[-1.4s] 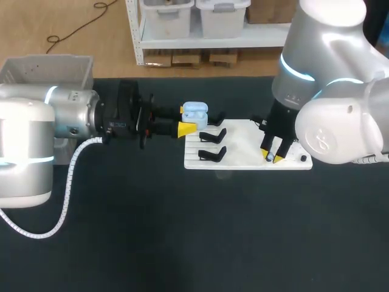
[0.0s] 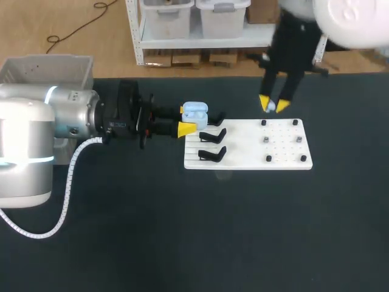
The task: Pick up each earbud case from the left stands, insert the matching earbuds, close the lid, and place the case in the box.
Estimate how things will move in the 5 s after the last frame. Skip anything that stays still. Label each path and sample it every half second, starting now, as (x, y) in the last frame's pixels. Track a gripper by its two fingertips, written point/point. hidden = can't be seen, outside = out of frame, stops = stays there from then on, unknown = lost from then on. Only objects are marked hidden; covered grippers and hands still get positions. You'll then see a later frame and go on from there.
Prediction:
light blue earbud: (270, 106) (243, 93) (225, 92) (216, 96) (206, 100) (197, 104) (193, 106) (191, 108) (191, 109) stops
robot's right gripper: (268, 111)/(276, 112) (234, 97)/(242, 97) (225, 92)/(233, 92) (206, 99)/(214, 97) (193, 101)/(201, 100) (193, 108)/(201, 107) (189, 108)/(196, 107) (187, 111)/(195, 110) stops

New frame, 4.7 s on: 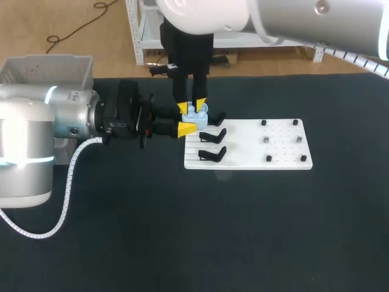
light blue earbud case: (195, 116) (195, 116) (195, 116) (195, 116) (195, 116) (195, 117) (195, 118) (182, 103) (133, 69) (69, 61) (28, 64)
robot's left gripper: (196, 118)/(196, 126) (196, 118)/(196, 126) (196, 118)/(196, 126) (196, 118)/(196, 126) (196, 118)/(196, 126) (196, 118)/(196, 126) (196, 118)/(196, 126) (186, 104)/(186, 112) (133, 67)/(135, 75) (61, 53)/(66, 60) (16, 67)/(23, 72)
robot's right gripper: (188, 113)/(195, 111) (186, 115)/(194, 113) (176, 113)/(196, 109) (181, 94)/(224, 91) (198, 90)/(239, 92) (202, 102)/(243, 104) (202, 108)/(243, 110) (214, 78)/(256, 83) (230, 85)/(271, 92) stops

